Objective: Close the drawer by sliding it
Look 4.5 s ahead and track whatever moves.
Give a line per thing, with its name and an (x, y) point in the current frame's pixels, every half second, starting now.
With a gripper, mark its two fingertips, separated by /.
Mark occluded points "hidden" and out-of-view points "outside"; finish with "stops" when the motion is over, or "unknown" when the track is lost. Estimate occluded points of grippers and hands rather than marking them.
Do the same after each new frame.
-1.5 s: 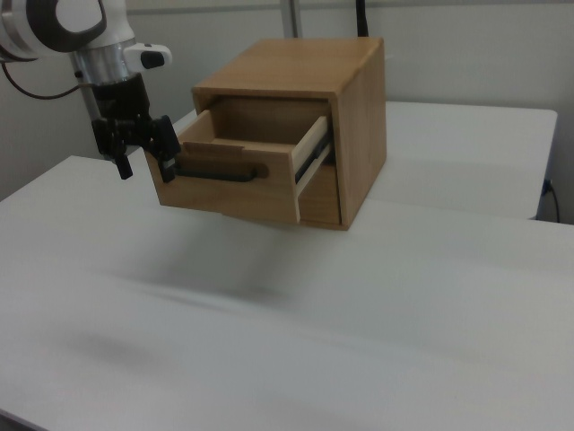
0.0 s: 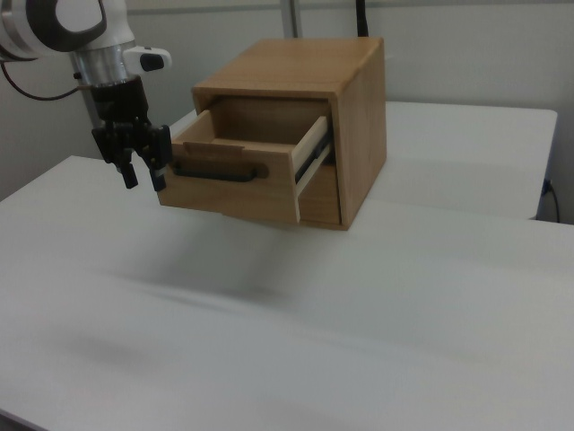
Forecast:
wooden drawer with black handle: (240, 159) (240, 159) (245, 154) (254, 146) (260, 139) (265, 132) (268, 128) stops
gripper: (160, 189)/(134, 187) (164, 196)/(157, 196) (207, 190)/(203, 190) (234, 171)/(230, 170) (255, 152)/(252, 151) (266, 139)/(263, 138) (265, 138)/(261, 137) (209, 152)/(194, 147) (182, 164)/(145, 155) (185, 169)/(148, 160)

